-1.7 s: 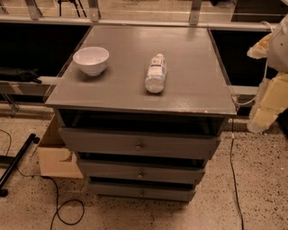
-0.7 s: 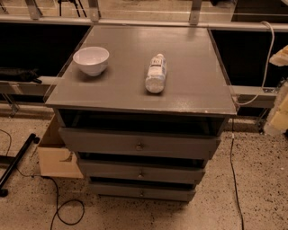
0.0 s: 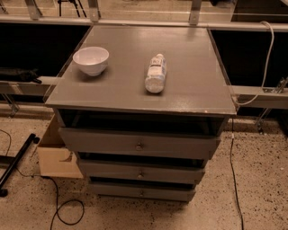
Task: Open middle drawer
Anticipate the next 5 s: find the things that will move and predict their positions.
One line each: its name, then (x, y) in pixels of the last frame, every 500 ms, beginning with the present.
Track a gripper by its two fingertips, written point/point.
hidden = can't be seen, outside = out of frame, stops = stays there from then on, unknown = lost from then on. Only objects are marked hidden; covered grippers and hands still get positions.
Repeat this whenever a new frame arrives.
robot gripper: outside outside outside outside outside outside outside outside outside (269, 176)/(274, 228) (263, 174)/(268, 228)

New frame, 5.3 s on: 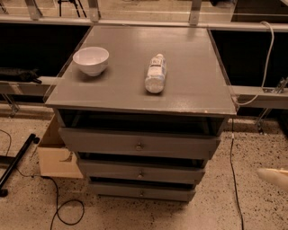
robot gripper: (258, 172)/(261, 228) (248, 174)/(249, 228) (245, 184)/(243, 228) (241, 212)/(231, 228) (237, 218)/(223, 228) (237, 219)/(220, 228) (237, 219)/(218, 228) (239, 222)/(218, 228) (240, 223)/(216, 228) (218, 214)/(192, 228) (208, 210)/(181, 228)

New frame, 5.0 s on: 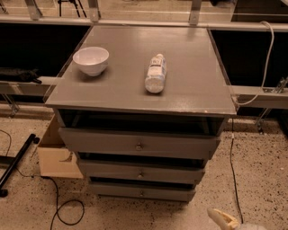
robot gripper: (208, 210)/(181, 228) (194, 212)/(165, 228) (184, 212)/(155, 228) (183, 212)/(154, 228) (179, 206)/(151, 228) (183, 190)/(152, 228) (194, 182)/(162, 224) (211, 186)/(175, 217) (216, 187)/(179, 213) (208, 181)/(170, 204) (196, 174)/(159, 195)

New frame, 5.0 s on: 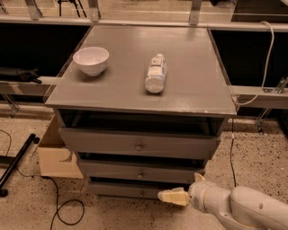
robot gripper: (196, 174)/(159, 195) (189, 174)/(153, 196) (180, 174)/(144, 196) (178, 171)/(143, 192) (178, 165)/(145, 183) (178, 167)/(145, 184) (178, 171)/(144, 186) (176, 174)/(144, 189) (175, 175)/(143, 190) (173, 176)/(142, 190) (172, 176)/(140, 191)

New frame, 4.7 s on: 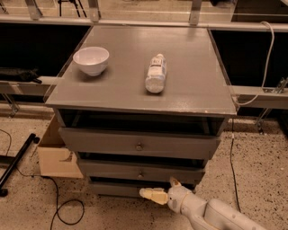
robot gripper: (171, 178)/(140, 192) (172, 176)/(140, 191) (172, 172)/(140, 190) (172, 169)/(140, 189) (172, 165)/(140, 187) (168, 161)/(138, 187) (167, 160)/(138, 188) (168, 161)/(138, 189) stops

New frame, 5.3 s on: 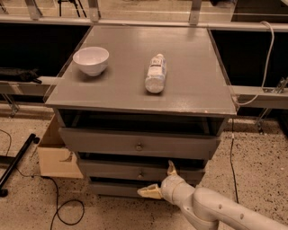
robot gripper: (170, 161)/(138, 192) (168, 159)/(138, 188) (168, 158)/(138, 187) (169, 158)/(138, 187) (170, 158)/(139, 188) (170, 158)/(140, 188) (170, 158)/(140, 188) (168, 157)/(140, 188) (167, 157)/(140, 188) (166, 156)/(139, 187) (165, 155)/(139, 186)

